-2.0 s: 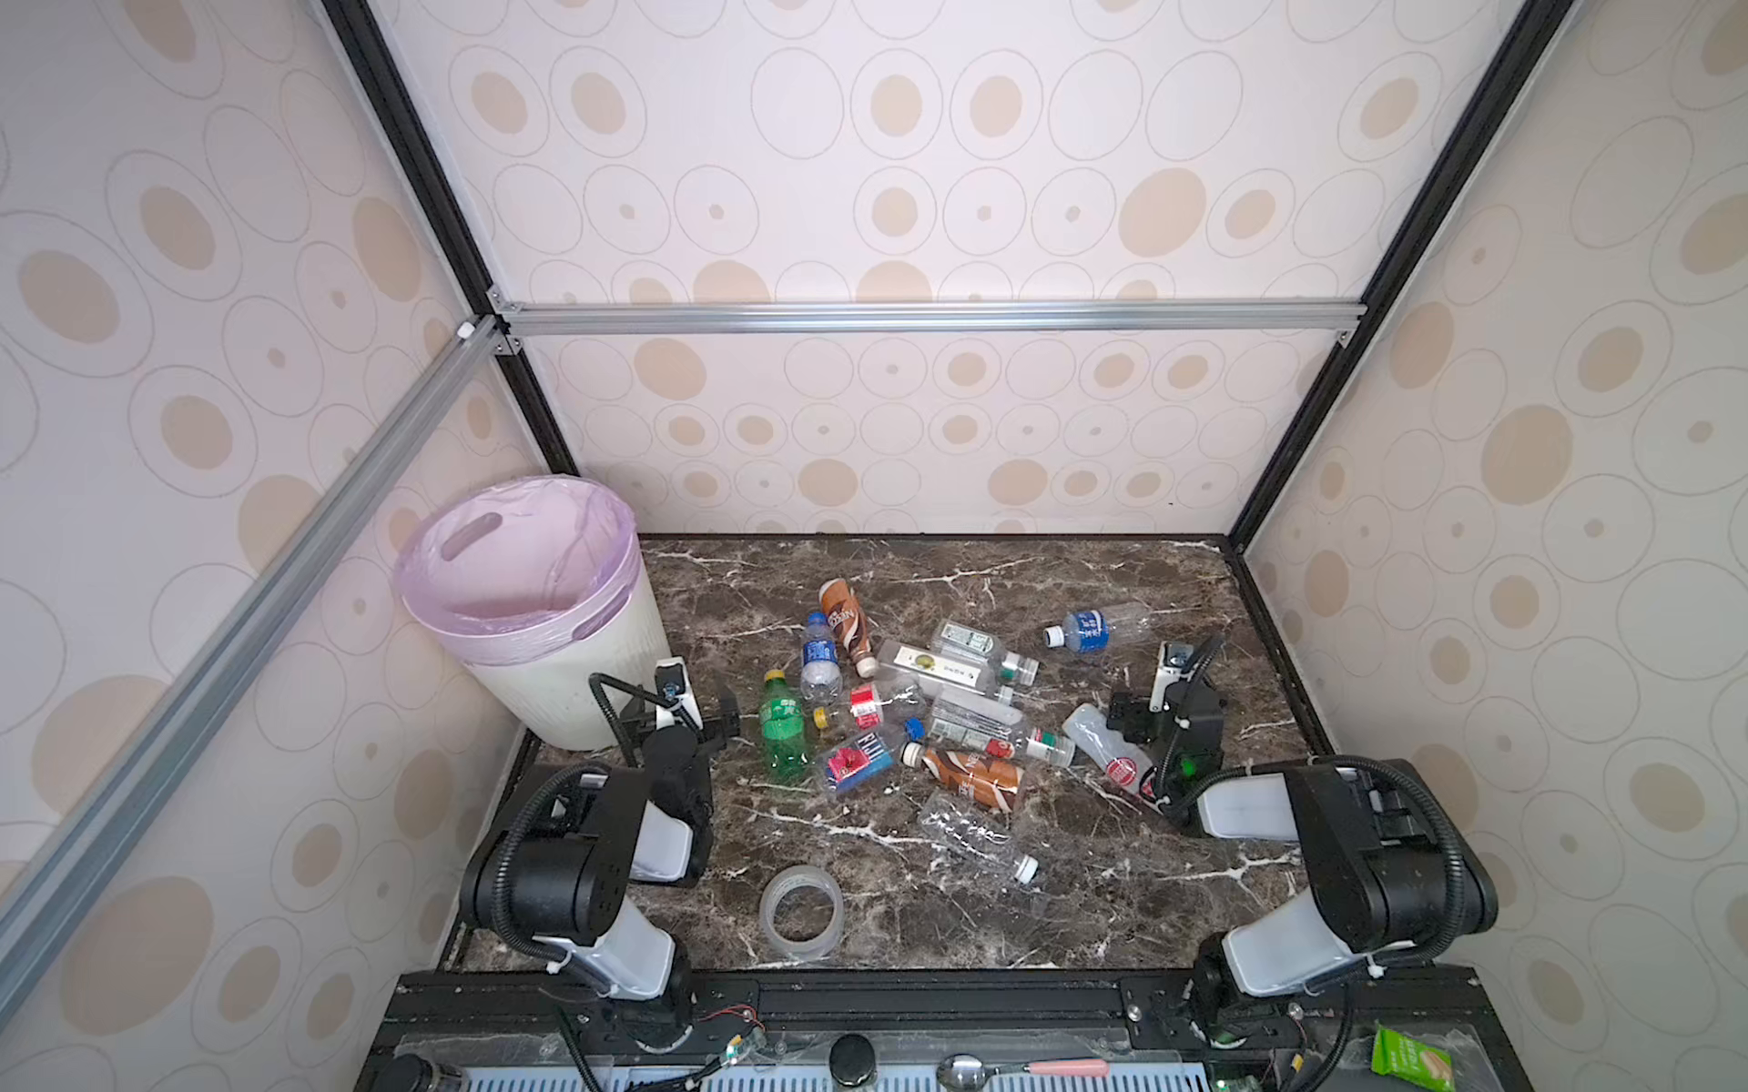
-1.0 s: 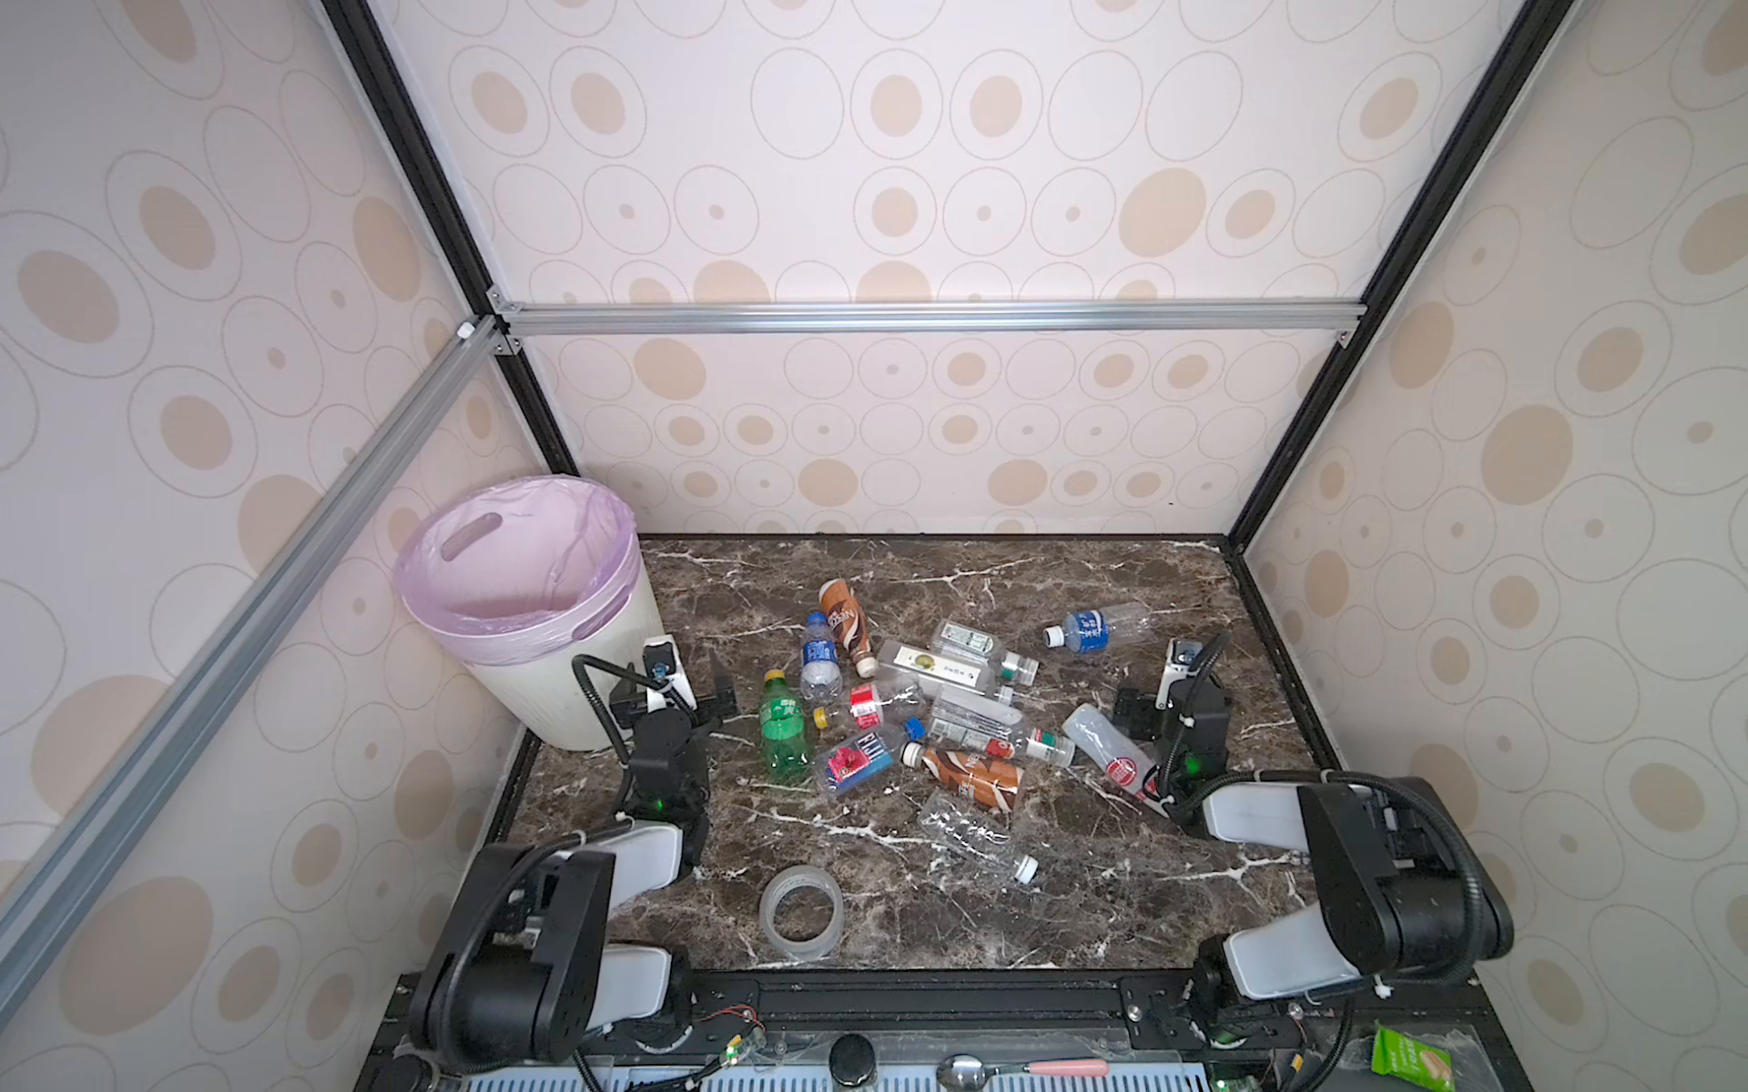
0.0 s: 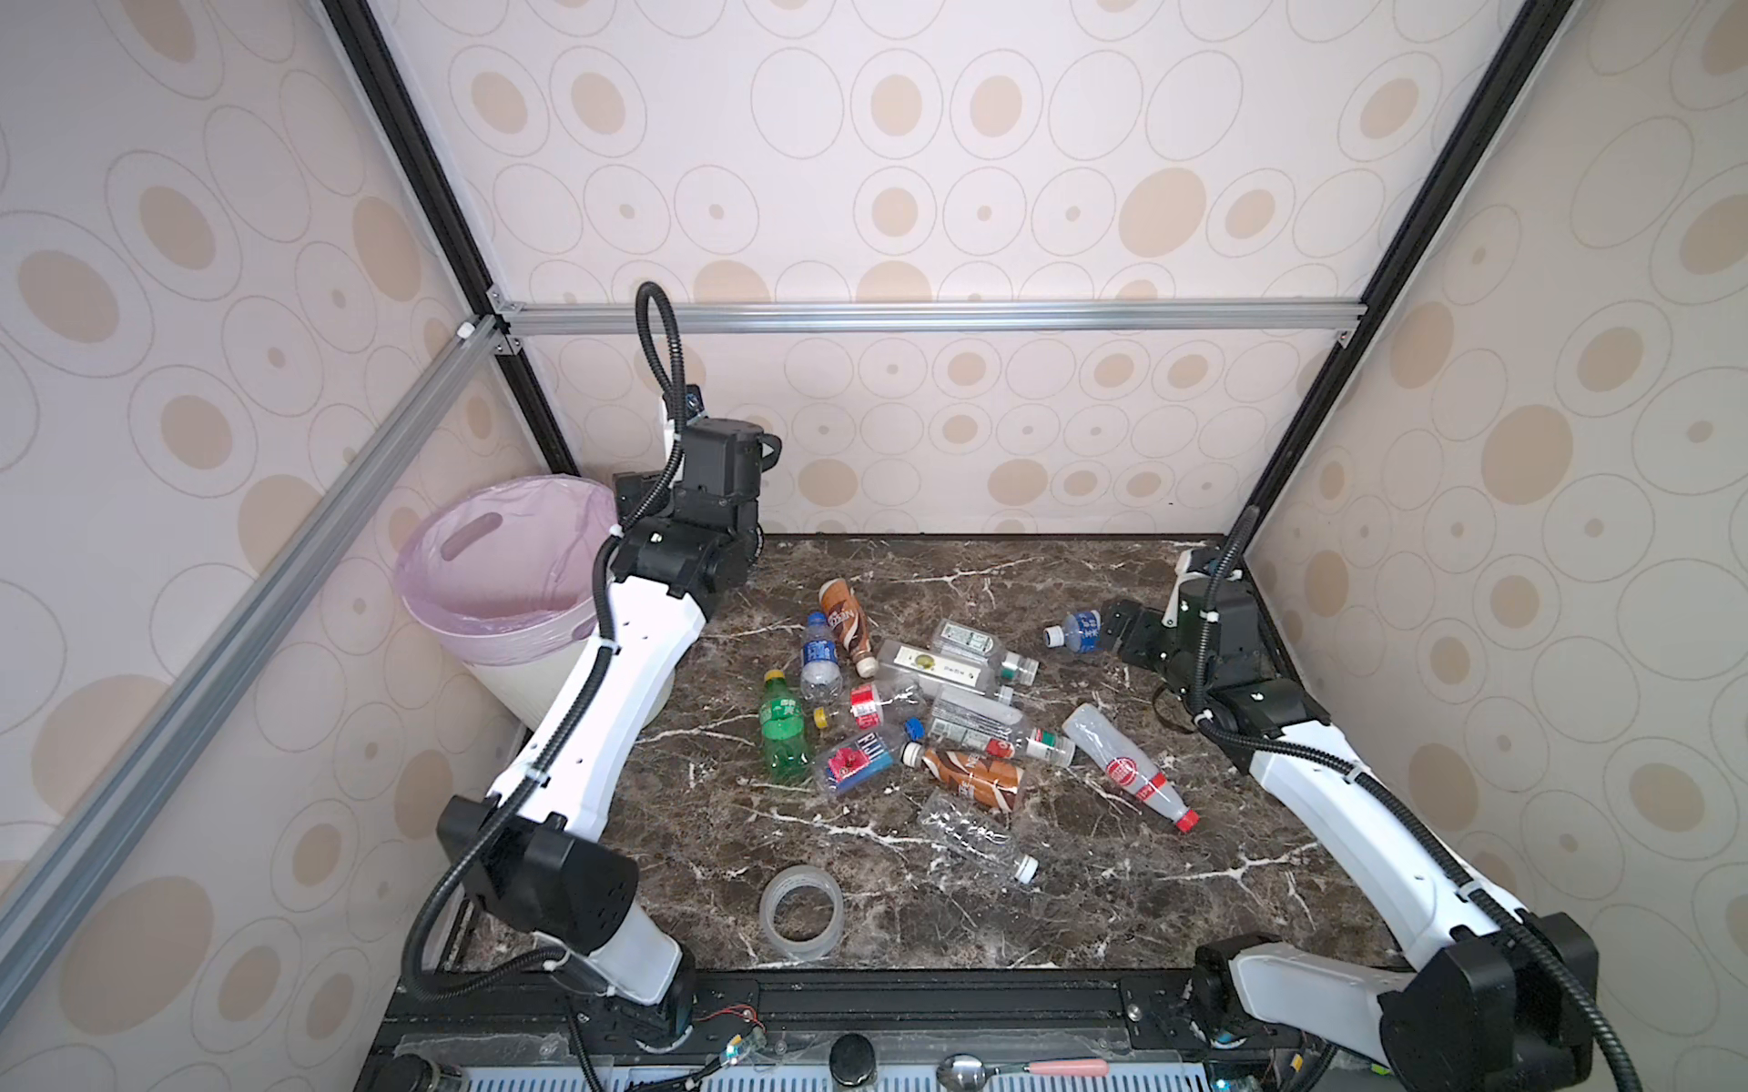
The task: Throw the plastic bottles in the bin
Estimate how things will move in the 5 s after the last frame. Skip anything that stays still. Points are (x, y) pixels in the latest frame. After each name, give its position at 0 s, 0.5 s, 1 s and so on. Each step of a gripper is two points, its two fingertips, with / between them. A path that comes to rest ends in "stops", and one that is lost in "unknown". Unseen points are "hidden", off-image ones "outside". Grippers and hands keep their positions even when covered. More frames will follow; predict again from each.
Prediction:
white bin with purple liner: (541, 606) (541, 606) (541, 608) (541, 611) (587, 581) (631, 568) stops
robot's left gripper: (623, 488)/(707, 472) (580, 532)/(658, 516) (606, 557)/(662, 544) (632, 542)/(668, 535) (690, 514)/(725, 510) (732, 512)/(766, 509) (727, 498)/(794, 494) (777, 447)/(854, 454) (920, 574)/(988, 603) (899, 591)/(971, 613) (901, 597)/(972, 615)
robot's right gripper: (1107, 605)/(1173, 625) (1043, 612)/(1110, 616) (1029, 610)/(1097, 610) (1037, 607)/(1106, 607) (1042, 608)/(1112, 609) (1044, 610)/(1114, 611) (1044, 621)/(1115, 620) (1072, 675)/(1146, 671) (1100, 751)/(1170, 750) (1093, 758)/(1156, 754) (1101, 764)/(1138, 760)

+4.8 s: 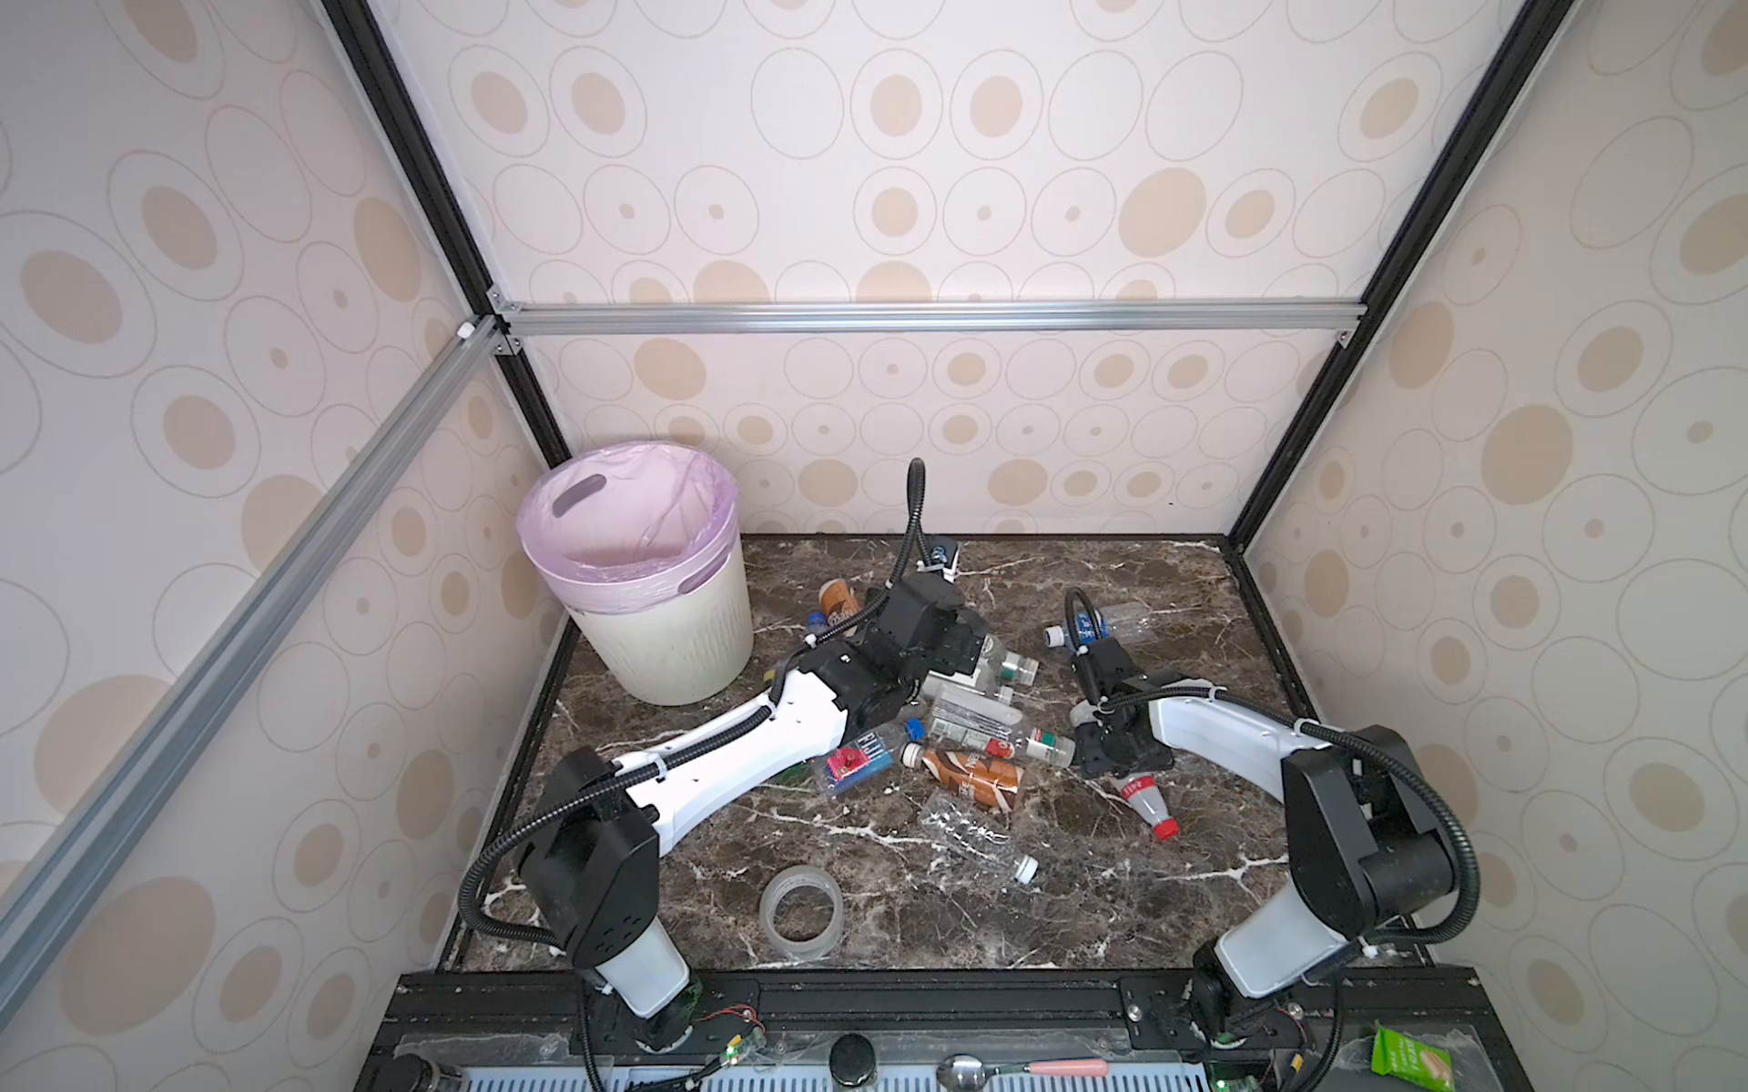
bottle with red cap and red label: (1123, 767) (1115, 736) (1067, 687) (1012, 652) (981, 637) (972, 636) (955, 631) (918, 625) (853, 526) (757, 434) hidden
robot's left gripper: (899, 596)/(971, 615) (907, 601)/(978, 616) (908, 599)/(973, 599) (927, 585)/(983, 579) (929, 587)/(972, 576) (938, 588)/(972, 578) (941, 584)/(963, 578) (903, 577)/(922, 570) (836, 481)/(859, 477) (698, 361)/(729, 360) (598, 345)/(633, 339)
robot's right gripper: (1095, 764)/(1143, 758) (1104, 753)/(1133, 750) (1060, 675)/(1088, 673) (976, 642)/(1001, 634) (956, 638)/(981, 629) (939, 639)/(963, 630) (931, 640)/(970, 627) (931, 644)/(990, 625) (923, 645)/(981, 620) (865, 593)/(921, 553) (867, 598)/(924, 558)

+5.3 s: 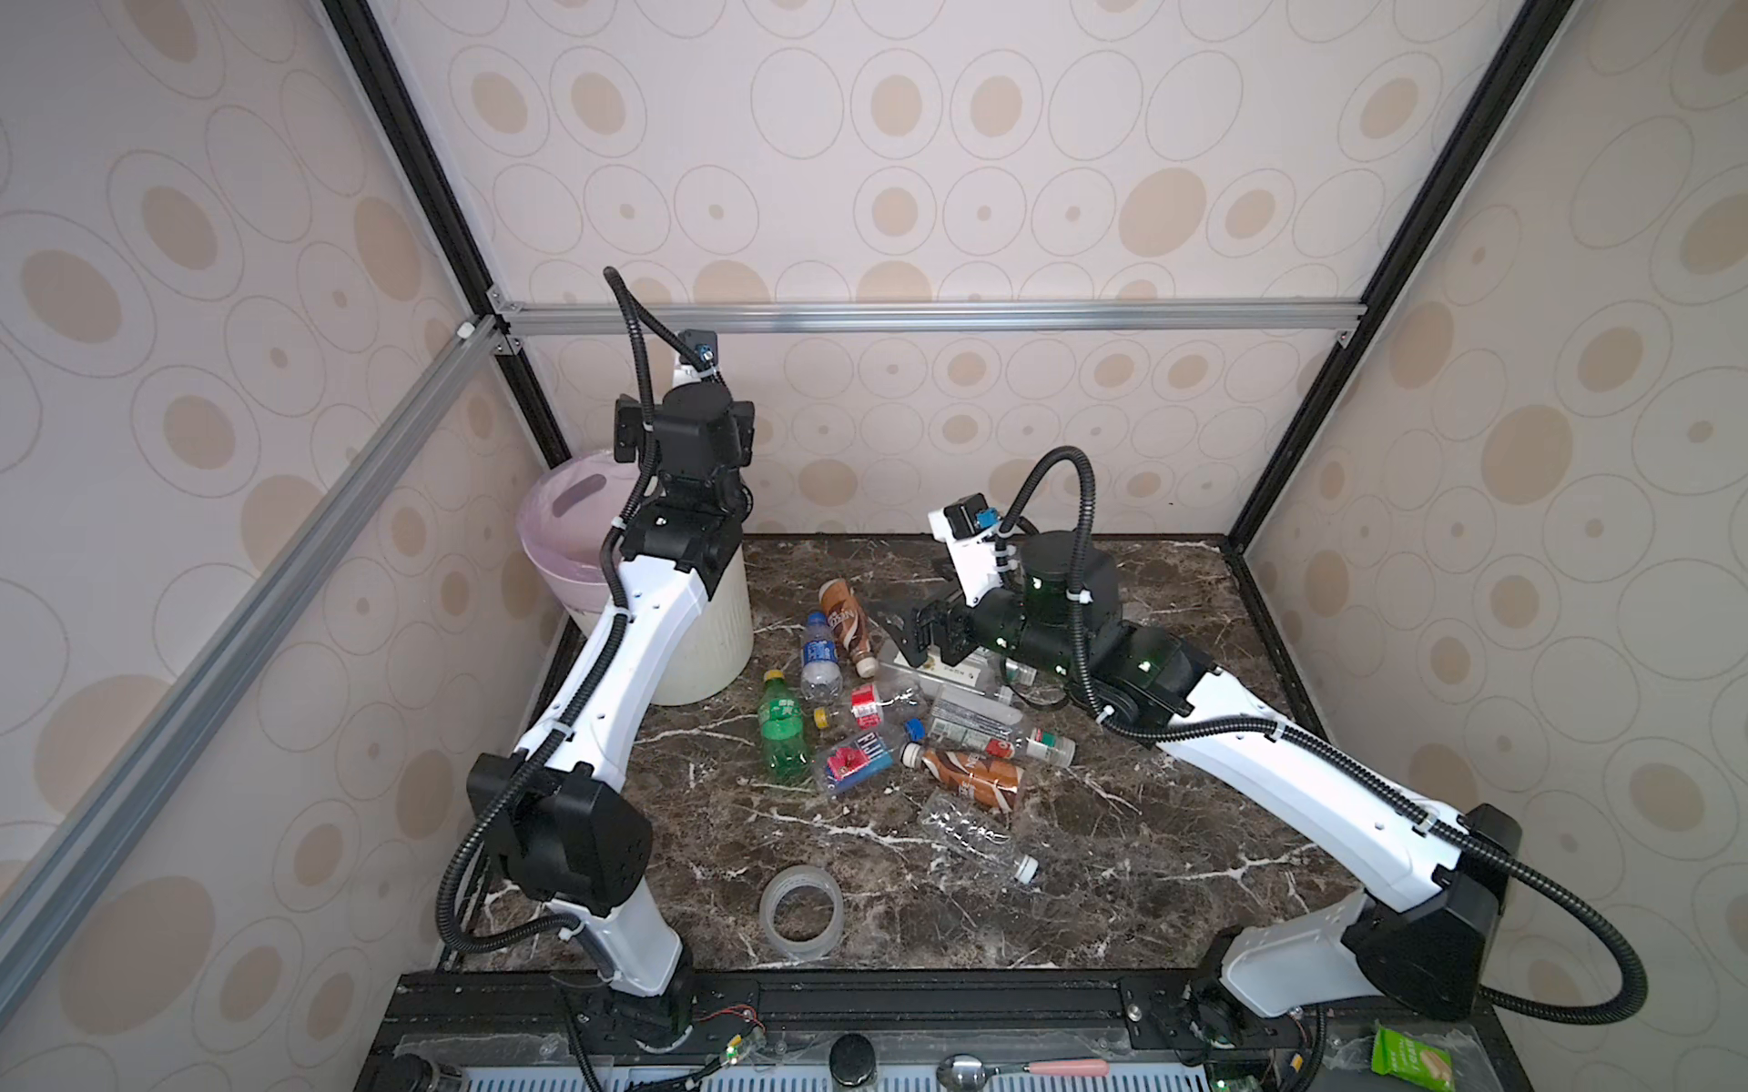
clear bottle with blue label and white cap: (1098, 628) (1098, 628) (1098, 628) (1098, 628) (1098, 628) (1100, 629) (1107, 636) (1111, 637) (1084, 618) (1023, 599) (986, 588)
robot's left gripper: (624, 397)/(710, 396) (577, 358)/(682, 344) (719, 405)/(809, 404) (885, 527)/(957, 538) (915, 585)/(980, 594) (920, 591)/(984, 598) (921, 593)/(984, 600) (923, 595)/(986, 599) (915, 588)/(965, 573) (946, 571)/(980, 546) (951, 562)/(978, 539)
robot's right gripper: (873, 605)/(930, 565) (875, 601)/(933, 564) (918, 614)/(980, 586) (1089, 603)/(1153, 623) (1079, 603)/(1133, 635) (1076, 612)/(1126, 642) (1075, 638)/(1119, 658) (1076, 660)/(1111, 672) (1039, 621)/(1074, 627) (979, 613)/(1013, 611) (963, 617)/(995, 615)

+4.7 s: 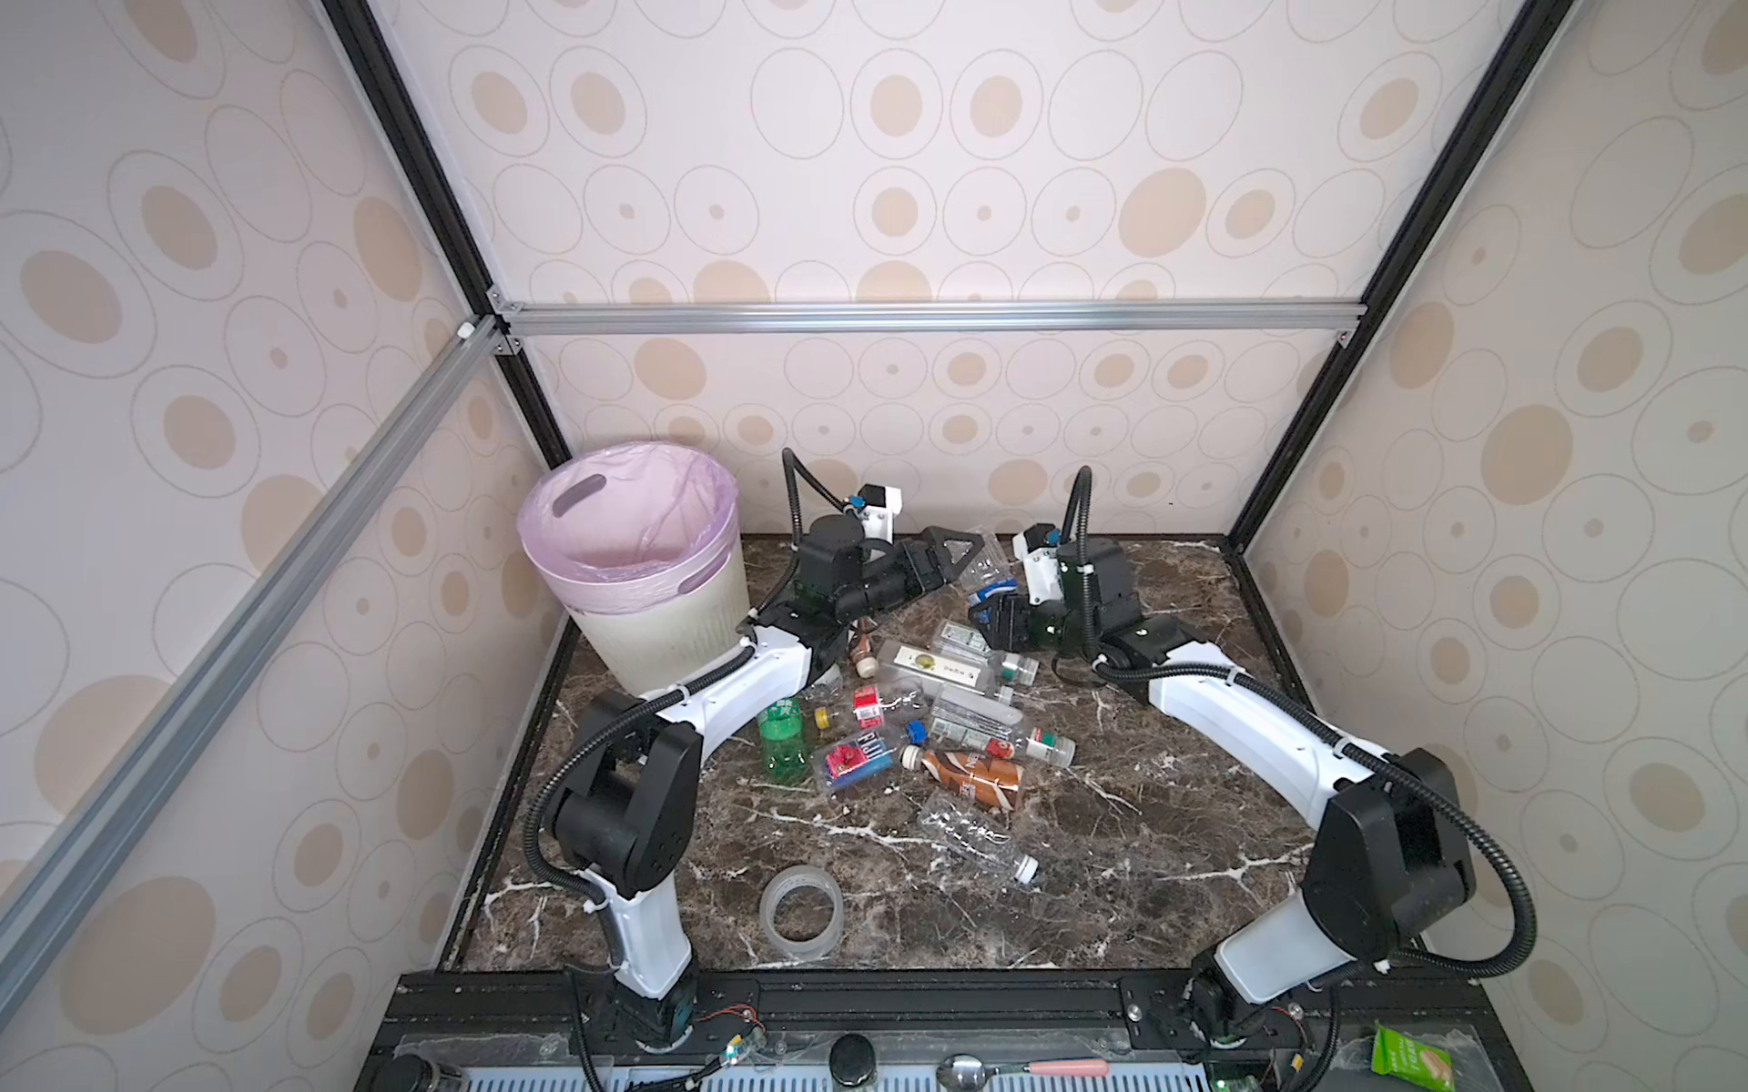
clear bottle with blue label and white cap: (994, 590) (980, 587) (974, 589) (967, 592) (928, 552) (855, 469) hidden hidden hidden hidden hidden
robot's left gripper: (949, 566)/(980, 541) (952, 560)/(977, 539) (957, 561)/(974, 547) (951, 563)/(969, 549) (906, 519)/(931, 509) (839, 419)/(876, 417) (703, 338)/(755, 340) (597, 359)/(651, 354) (615, 398)/(707, 388) (710, 413)/(795, 408) (854, 520)/(917, 517)
robot's right gripper: (971, 613)/(1005, 610) (961, 616)/(993, 615) (953, 618)/(984, 615) (949, 621)/(988, 617) (961, 614)/(1015, 605) (927, 575)/(983, 552) (881, 545)/(938, 516) (874, 551)/(930, 522) (874, 563)/(929, 535) (901, 593)/(956, 571) (994, 628)/(1053, 623)

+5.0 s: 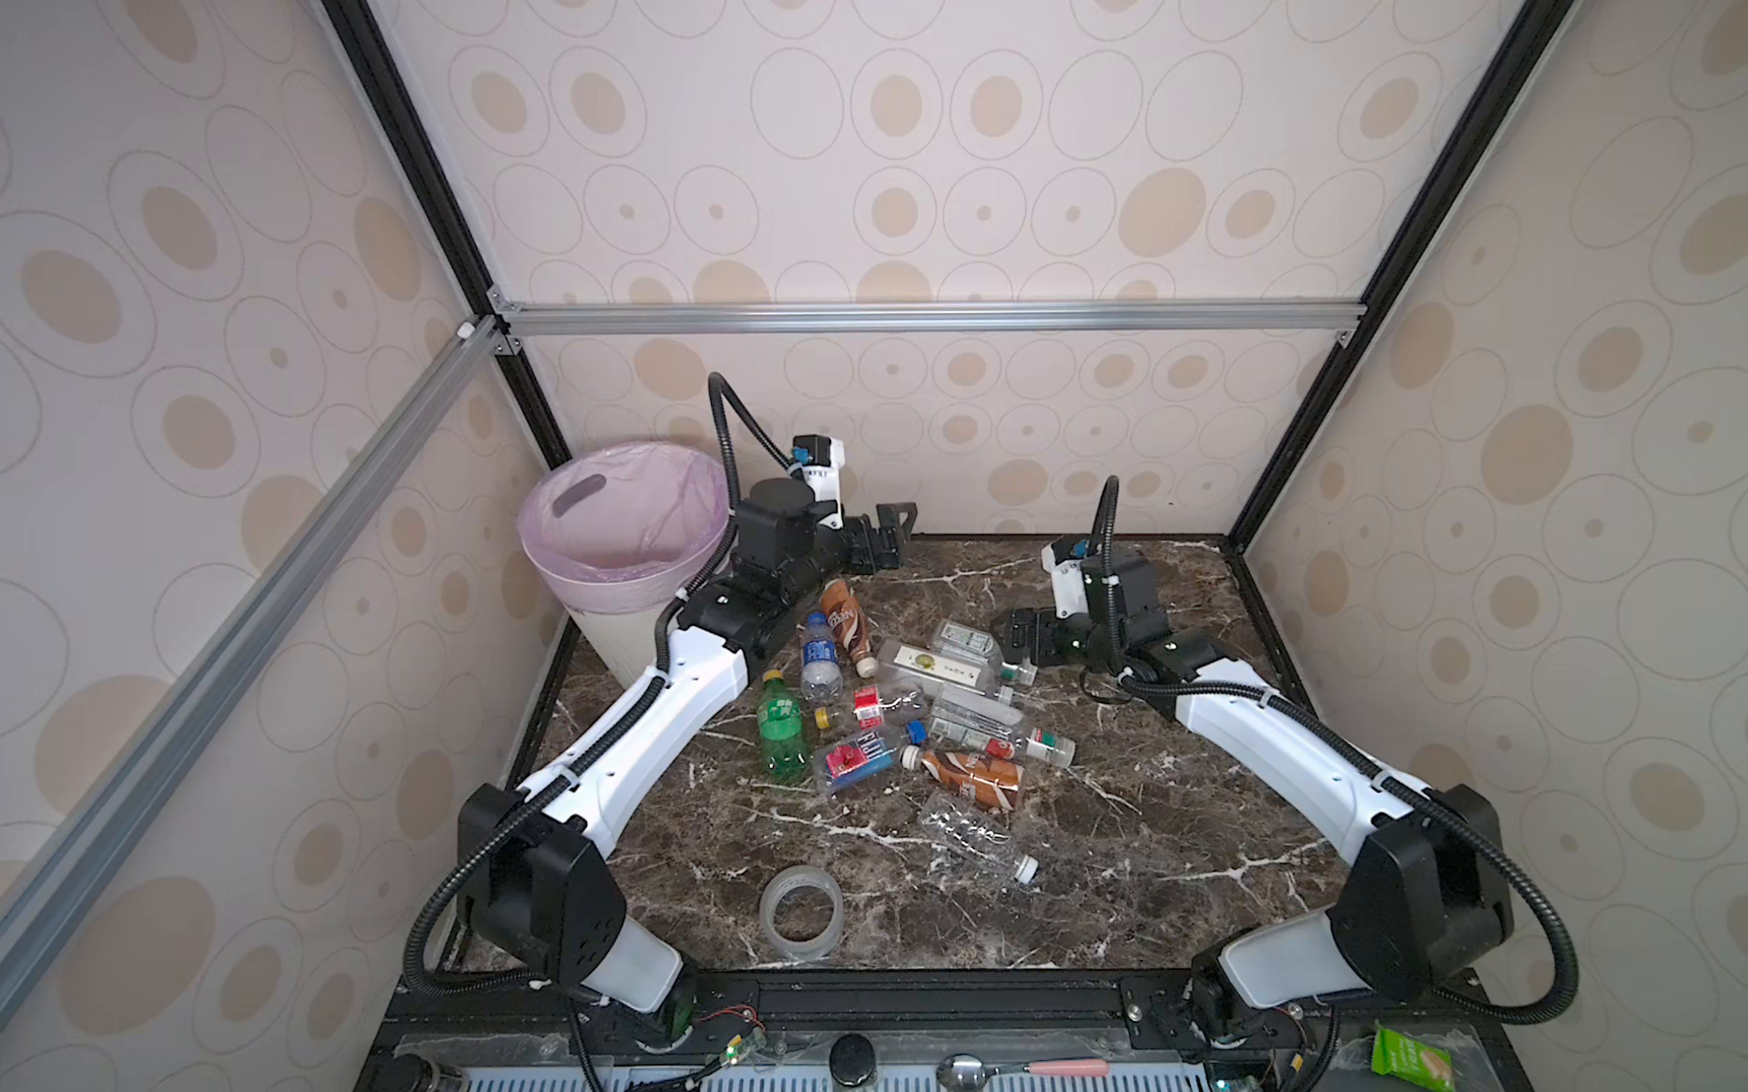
clear square bottle with green-white label: (983, 652) (983, 652) (983, 652) (989, 650) (991, 652) (1002, 650) (1008, 650) (1022, 614) (983, 612) (966, 615) (959, 617)
robot's left gripper: (849, 511)/(913, 508) (882, 579)/(937, 569) (888, 592)/(942, 581) (890, 595)/(942, 583) (885, 595)/(938, 582) (884, 602)/(937, 589) (884, 606)/(937, 592) (914, 600)/(957, 578) (929, 579)/(968, 555) stops
robot's right gripper: (992, 626)/(1050, 620) (983, 651)/(1036, 641) (968, 651)/(1014, 641) (966, 653)/(1010, 643) (968, 656)/(1009, 646) (987, 655)/(1019, 649) (992, 655)/(1022, 650) (1002, 619)/(1033, 617) (964, 616)/(994, 611) (941, 626)/(971, 619) (938, 622)/(967, 615)

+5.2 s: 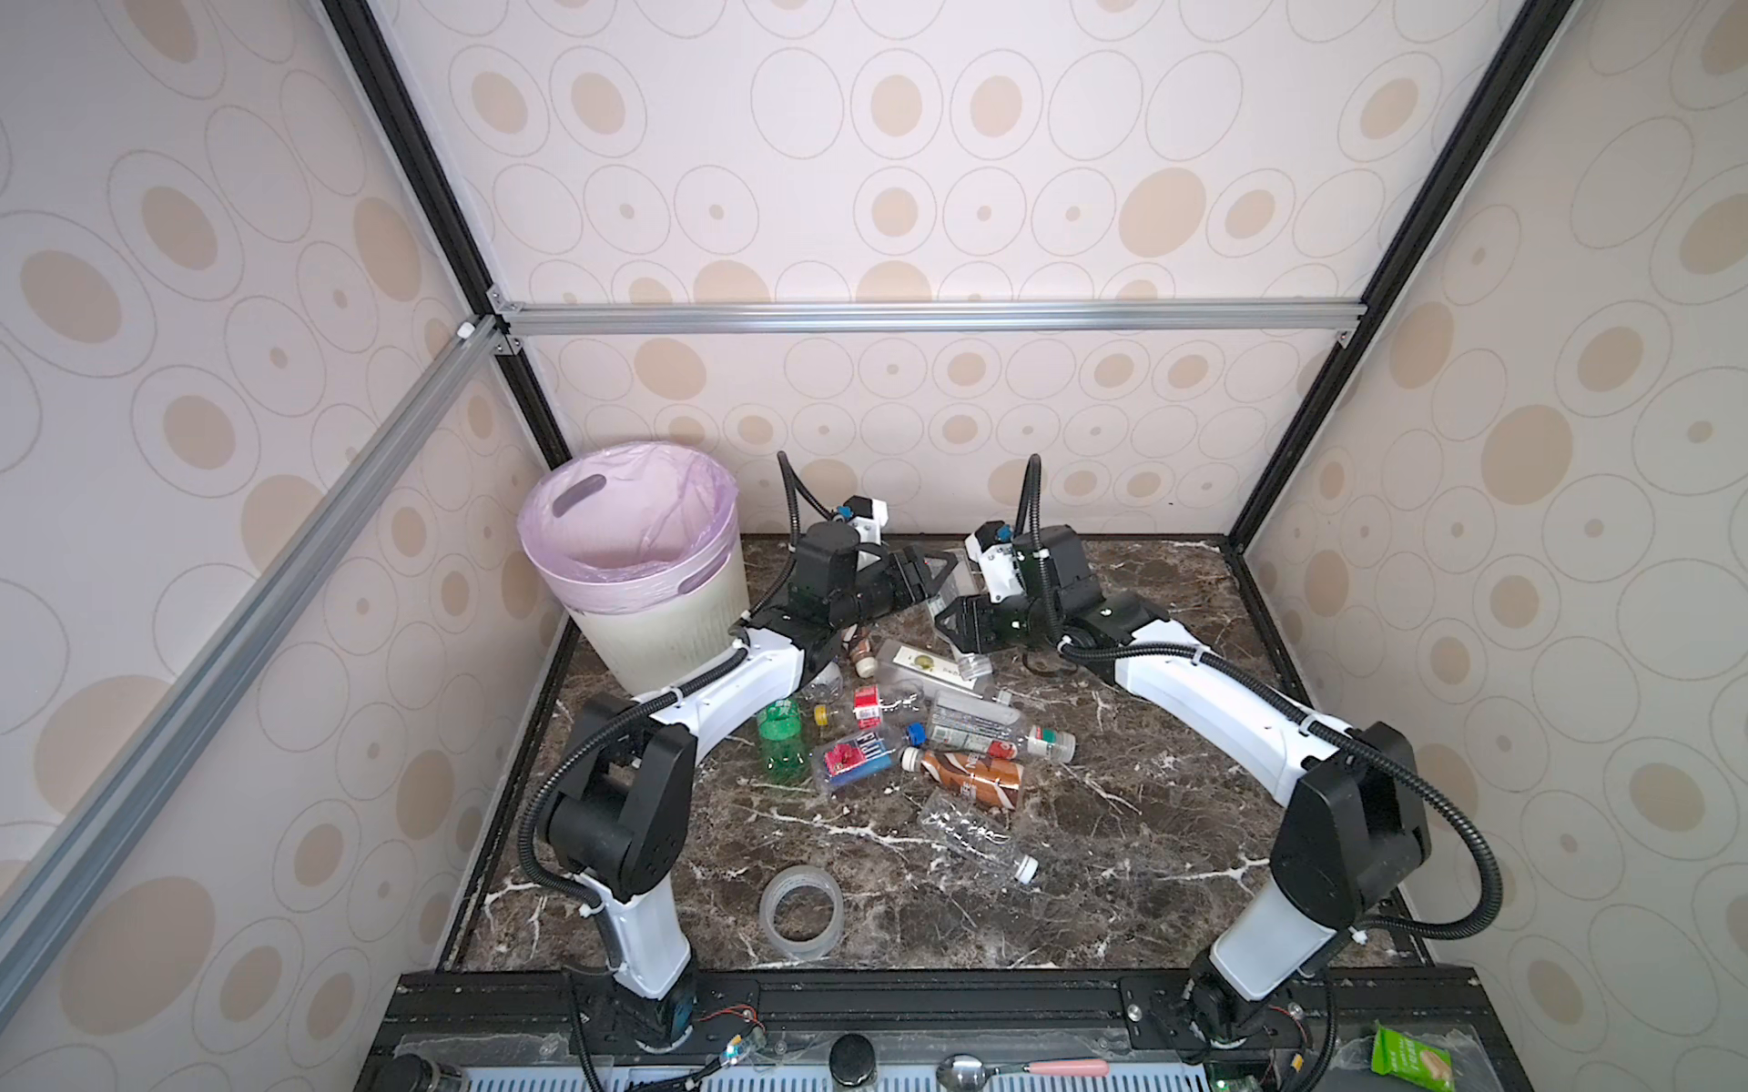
clear square bottle with green-white label: (959, 617) (956, 617) (953, 617) (901, 570) (842, 505) (731, 426) (606, 344) hidden hidden hidden hidden
robot's left gripper: (932, 575)/(957, 561) (934, 578)/(958, 563) (931, 577)/(952, 564) (882, 535)/(904, 521) (813, 457)/(844, 447) (708, 366)/(754, 362) (560, 318)/(622, 311) (611, 404)/(701, 397) (627, 375)/(725, 363) (773, 485)/(849, 481) (833, 621)/(891, 610)
robot's right gripper: (937, 621)/(967, 615) (933, 621)/(962, 614) (928, 620)/(969, 610) (932, 620)/(987, 604) (885, 579)/(940, 546) (878, 530)/(933, 489) (873, 530)/(928, 491) (869, 541)/(924, 505) (871, 554)/(925, 519) (941, 607)/(999, 581) (961, 683)/(1018, 663)

